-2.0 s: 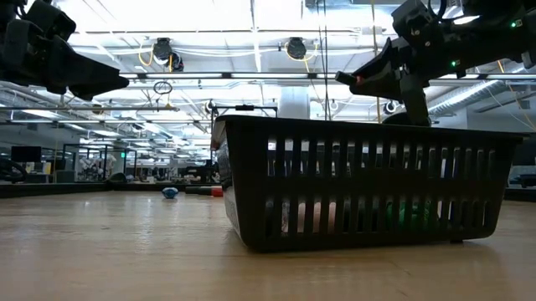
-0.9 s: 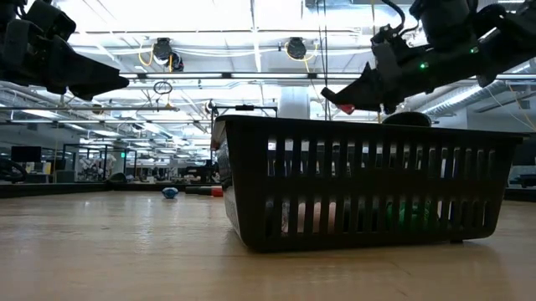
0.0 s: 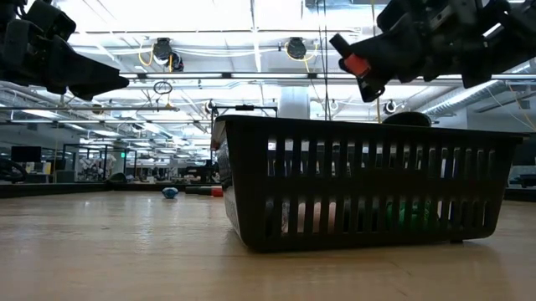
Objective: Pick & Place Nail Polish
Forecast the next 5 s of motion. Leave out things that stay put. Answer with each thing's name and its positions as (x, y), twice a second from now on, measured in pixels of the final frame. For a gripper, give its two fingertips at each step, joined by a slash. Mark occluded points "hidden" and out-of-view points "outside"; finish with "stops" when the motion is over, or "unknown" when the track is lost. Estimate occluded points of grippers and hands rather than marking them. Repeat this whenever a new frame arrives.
coral red nail polish bottle: (352, 58) (361, 22) (354, 7) (335, 53) (343, 124) (354, 160) (352, 185) (350, 211) (349, 216) stops
robot's left gripper: (131, 81)/(121, 74) (131, 81)/(121, 74) (131, 81)/(121, 73) (131, 81)/(121, 73) (131, 81)/(121, 73) (131, 81)/(121, 73) (131, 81)/(121, 73) (131, 81)/(121, 73) (131, 80)/(121, 74) (132, 59)/(124, 47) (136, 72)/(138, 57)
robot's right gripper: (346, 50)/(338, 61) (352, 26)/(342, 38) outside (318, 81)/(298, 99) (338, 125)/(321, 138) (347, 143)/(329, 154) (358, 138)/(323, 160) (380, 51)/(347, 82) (422, 1)/(396, 25) (444, 0)/(417, 25) outside/(416, 24)

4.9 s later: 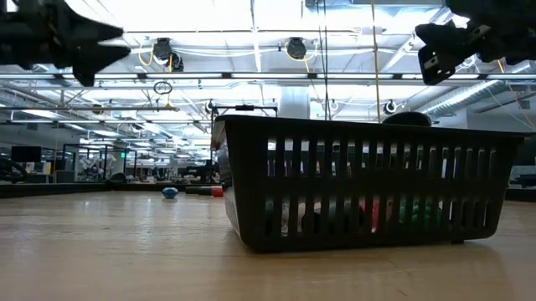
robot's left gripper: (134, 51)/(128, 35) (167, 119)/(179, 111) (161, 181)/(182, 180) (161, 200)/(182, 200) (172, 190)/(186, 194) (170, 167)/(170, 174) (164, 185)/(160, 191) (166, 193)/(162, 200) (164, 197)/(166, 201) (161, 198)/(162, 202) (157, 202)/(157, 202)
robot's right gripper: (443, 2)/(417, 27) (392, 34)/(383, 48) (392, 46)/(382, 57) (393, 43)/(383, 54) (394, 48)/(383, 59) (394, 53)/(384, 63) (394, 54)/(384, 65) (394, 55)/(384, 66) (395, 57)/(384, 67) stops

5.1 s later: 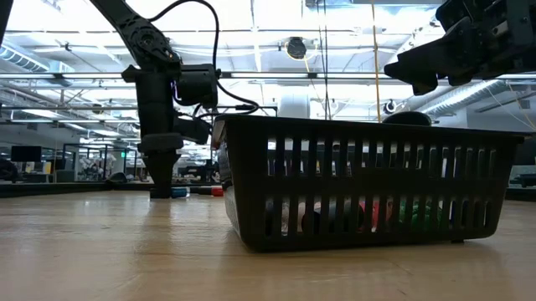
blue nail polish bottle: (171, 193) (208, 165) (240, 37) hidden hidden hidden hidden hidden hidden (178, 143) hidden
robot's left gripper: (158, 201)/(158, 202) (204, 167)/(205, 167) (250, 50)/(248, 46) outside outside outside outside (174, 24)/(175, 25) (209, 75)/(211, 76) (162, 151)/(163, 152) (211, 148)/(211, 148)
robot's right gripper: (395, 60)/(385, 70) (395, 60)/(385, 70) (395, 62)/(385, 72) (394, 49)/(383, 61) stops

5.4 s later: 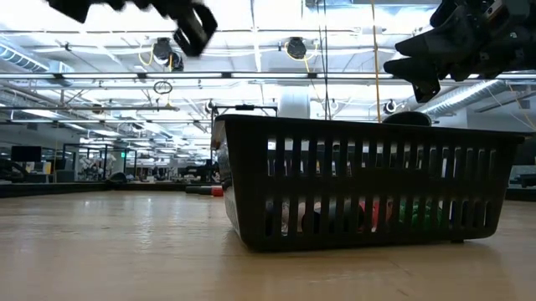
blue nail polish bottle: hidden hidden hidden hidden hidden hidden (311, 95) (316, 134) (324, 199) (328, 205) (332, 211)
robot's left gripper: outside outside outside outside outside outside (301, 54)/(301, 48) (303, 135)/(305, 127) (303, 139)/(308, 118) (234, 65)/(242, 66) (218, 131)/(226, 127)

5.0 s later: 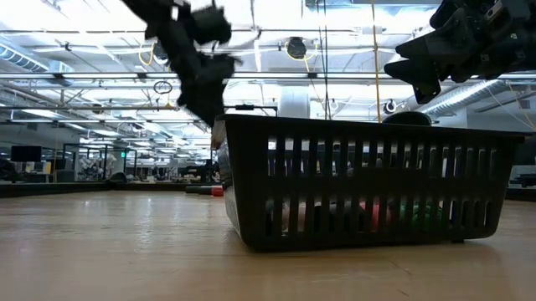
robot's left gripper: (218, 131)/(226, 127) (205, 176)/(206, 180) (210, 197)/(206, 203) (206, 202)/(204, 204) (207, 203)/(208, 203) (233, 149)/(233, 149) outside outside outside outside (210, 48)/(209, 49)

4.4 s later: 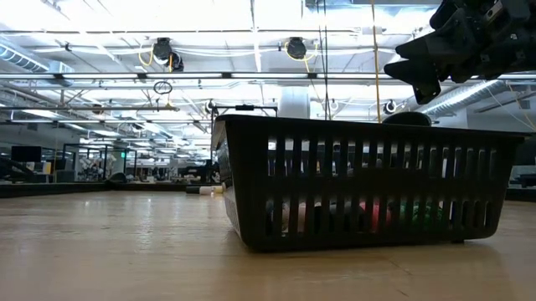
dark red nail polish bottle: hidden hidden (209, 78) (210, 83) (210, 100) hidden (223, 47) hidden hidden hidden hidden
robot's left gripper: outside (210, 19)/(208, 17) (207, 81)/(207, 83) (201, 67)/(202, 70) (206, 98)/(208, 100) (234, 134)/(236, 134) (206, 17)/(202, 12) outside outside outside outside

